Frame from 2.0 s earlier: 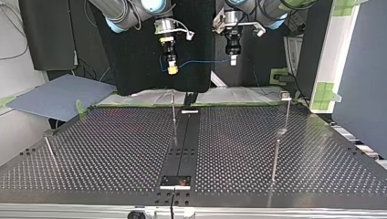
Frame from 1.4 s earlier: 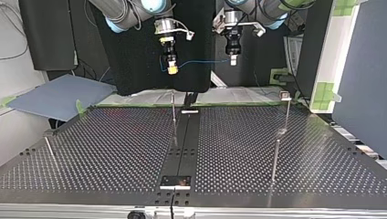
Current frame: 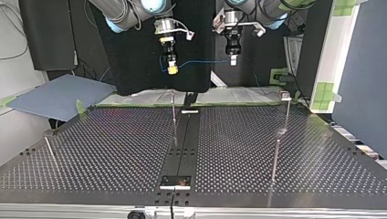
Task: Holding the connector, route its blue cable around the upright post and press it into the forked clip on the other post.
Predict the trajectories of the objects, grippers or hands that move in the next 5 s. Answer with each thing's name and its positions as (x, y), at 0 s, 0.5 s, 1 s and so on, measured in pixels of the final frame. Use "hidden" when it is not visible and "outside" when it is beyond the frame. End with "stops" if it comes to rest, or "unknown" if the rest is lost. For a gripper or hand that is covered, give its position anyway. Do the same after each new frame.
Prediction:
blue cable: (192, 62) (192, 62) (192, 61) (191, 60) (191, 59) (191, 58) (191, 59) (190, 69) (191, 79) (197, 87) (208, 96)
robot's left gripper: (233, 63) (233, 63) (233, 63) (233, 63) (227, 61) (226, 59) (225, 65) (226, 69) (230, 82) (244, 87) (257, 103)
robot's right gripper: (173, 69) (173, 69) (173, 68) (173, 66) (173, 66) (175, 65) (175, 65) (173, 78) (171, 87) (170, 97) (177, 106)

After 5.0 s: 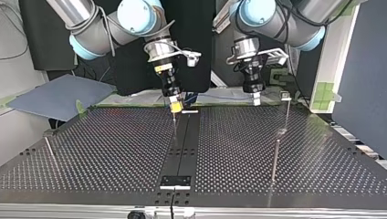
blue cable: (208, 96) (224, 108) (230, 123) (241, 136) (247, 145) (245, 149) (243, 154) (240, 154) (238, 152) (236, 148) (234, 143)
robot's left gripper: (257, 103) (282, 111) (293, 128) (316, 150) (327, 169) (327, 172) (310, 167) (299, 163) (292, 162) (285, 162) (288, 159)
robot's right gripper: (177, 106) (175, 119) (177, 133) (189, 139) (195, 143) (194, 144) (191, 148) (185, 149) (185, 146) (188, 133) (187, 123)

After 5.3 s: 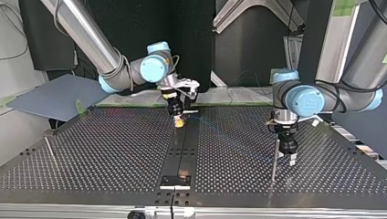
blue cable: (232, 140) (223, 137) (216, 132) (213, 121) (213, 107) (218, 97) (222, 94) (223, 94) (222, 95) (222, 98) (221, 99)
robot's left gripper: (287, 159) (286, 159) (284, 158) (283, 158) (283, 158) (284, 158) (285, 158) (286, 158) (285, 157) (282, 154) (279, 139)
robot's right gripper: (180, 120) (162, 115) (149, 101) (144, 81) (143, 61) (144, 46) (147, 49) (146, 54) (144, 63) (142, 73) (137, 81)

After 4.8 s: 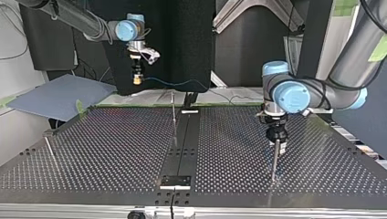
robot's left gripper: (278, 147) (283, 134) (287, 114) (293, 106) (310, 117) (299, 127) (296, 143) (301, 148) (285, 140) (287, 136) (294, 128)

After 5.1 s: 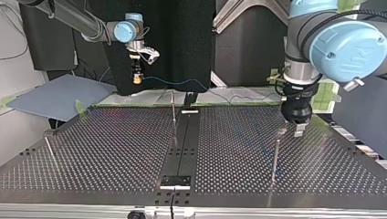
robot's left gripper: (295, 127) (294, 126) (293, 126) (290, 125) (273, 115) (254, 107) (250, 112) (249, 124) (255, 132) (256, 131) (258, 127)

